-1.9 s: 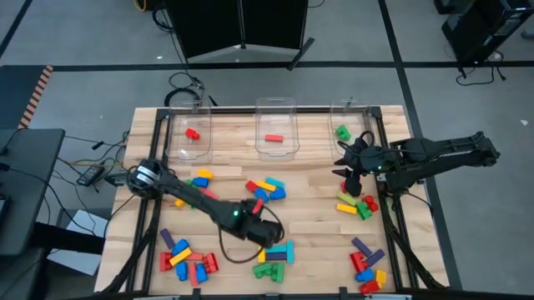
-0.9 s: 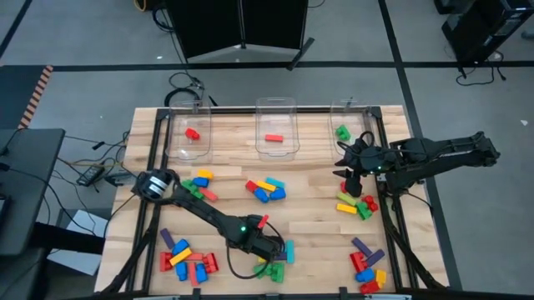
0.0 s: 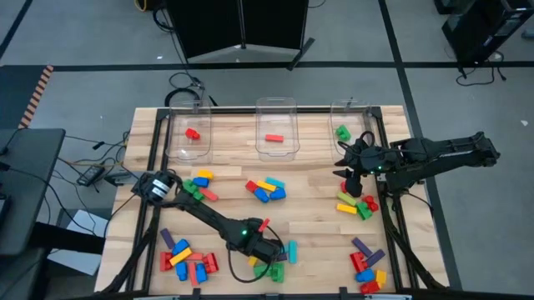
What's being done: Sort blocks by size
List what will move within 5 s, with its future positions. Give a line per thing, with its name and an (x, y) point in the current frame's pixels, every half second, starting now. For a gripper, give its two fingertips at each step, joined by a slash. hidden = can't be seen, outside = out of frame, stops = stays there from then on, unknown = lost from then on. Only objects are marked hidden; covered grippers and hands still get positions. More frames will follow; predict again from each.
yellow cylinder block: (254, 258) (256, 260) (253, 259) (249, 242) (251, 178) (262, 151) (272, 124) (272, 130) (273, 129) (275, 128) (278, 128)
robot's left gripper: (256, 248)/(264, 250) (256, 251)/(261, 252) (255, 247)/(260, 249) (253, 226)/(258, 228) (257, 164)/(262, 167) (266, 117)/(269, 119) (278, 115)/(281, 118) (277, 123)/(280, 126) (278, 121)/(281, 124) stops
robot's right gripper: (333, 173)/(335, 166) (333, 173)/(335, 166) (333, 173)/(335, 166) (331, 173)/(333, 165) (331, 173)/(333, 165) (330, 161)/(334, 156) (323, 158)/(328, 154) stops

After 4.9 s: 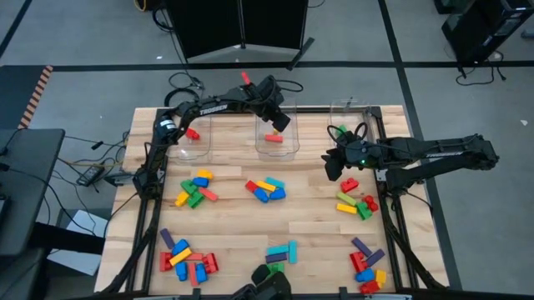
robot's left gripper: (279, 118)/(285, 123) (276, 118)/(282, 123) (278, 133)/(284, 141) (278, 158)/(284, 167) (279, 184)/(283, 195) (257, 201)/(261, 212) (247, 203)/(251, 213) (250, 210)/(252, 220) stops
robot's right gripper: (321, 157)/(326, 153) (325, 162)/(330, 157) (340, 178)/(344, 173) (346, 180)/(350, 174) (348, 190)/(355, 181) (353, 205)/(358, 196) (356, 209)/(361, 203) (349, 202)/(356, 195) (346, 207)/(356, 196) (355, 230)/(365, 222) (352, 263)/(364, 257)

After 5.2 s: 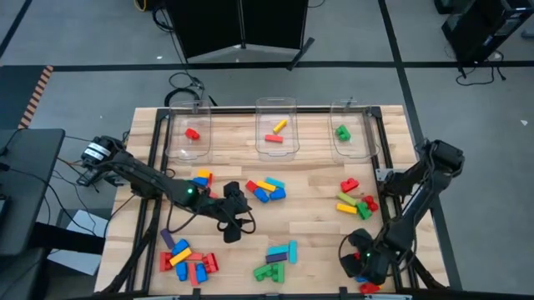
large red block: (359, 262) hidden hidden (329, 219) (326, 181) (329, 143) hidden (350, 145) stops
robot's left gripper: (252, 209)/(252, 221) (236, 199)/(236, 211) (221, 195)/(219, 207) (219, 191)/(217, 203) (219, 184)/(219, 196) (218, 174)/(221, 185) stops
robot's right gripper: (353, 268)/(365, 263) (355, 264)/(363, 261) (357, 259)/(361, 257) (339, 240)/(343, 239) (320, 182)/(323, 181) (337, 136)/(340, 135) (349, 140)/(352, 139) (348, 146)/(351, 144) (346, 147)/(351, 144) (345, 145)/(352, 142) (352, 132)/(356, 130)

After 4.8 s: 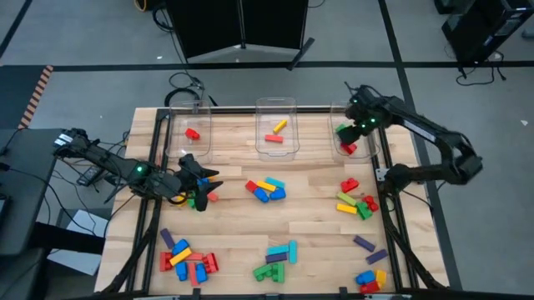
robot's left gripper: (220, 173)/(223, 183) (222, 172)/(225, 181) (218, 171)/(221, 181) (211, 169)/(215, 179) (213, 171)/(216, 182) (212, 173)/(216, 188) (195, 170)/(204, 180) (190, 175)/(200, 186) (190, 184)/(200, 195) (191, 191)/(200, 202) (195, 195)/(204, 206)
robot's right gripper: (348, 137)/(354, 134) (353, 134)/(355, 133) (341, 154)/(341, 154) (330, 179)/(331, 178) (322, 188)/(323, 187) stops

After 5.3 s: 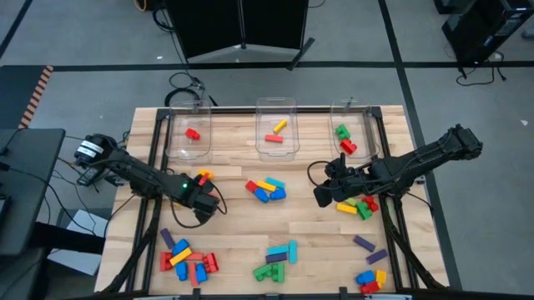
robot's left gripper: (194, 194)/(202, 206) (196, 200)/(205, 211) (196, 195)/(206, 207) (182, 183)/(192, 194) (181, 184)/(191, 195) (195, 191)/(205, 202) (201, 185)/(200, 200) (200, 188)/(197, 203) (200, 194)/(198, 202) (202, 194)/(201, 200) (204, 193)/(204, 199)

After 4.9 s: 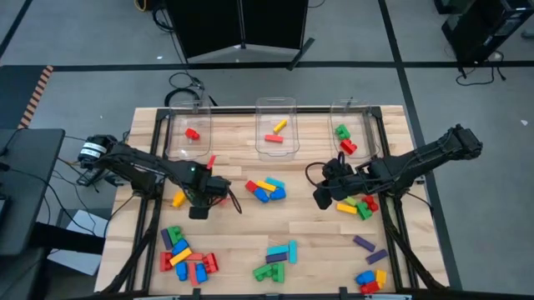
large green block: hidden hidden (196, 198) (194, 198) (194, 198) (207, 198) (241, 181) (280, 159) (289, 154) (292, 151) (293, 151)
robot's left gripper: (206, 194)/(205, 200) (196, 190)/(196, 200) (201, 189)/(201, 204) (197, 193)/(197, 205) (193, 197)/(194, 204) (210, 198)/(210, 205) (255, 181)/(255, 189) (293, 158)/(293, 166) (296, 153)/(297, 161) (300, 151)/(300, 160) (301, 150)/(301, 159)
robot's right gripper: (316, 186)/(317, 185) (314, 185)/(315, 185) (312, 186)/(313, 185) (312, 188)/(313, 187) (312, 188)/(312, 188) (311, 188)/(312, 188) (305, 189)/(306, 188) (314, 178)/(314, 177) (298, 183)/(300, 176) (291, 169)/(296, 155) (290, 167)/(293, 152)

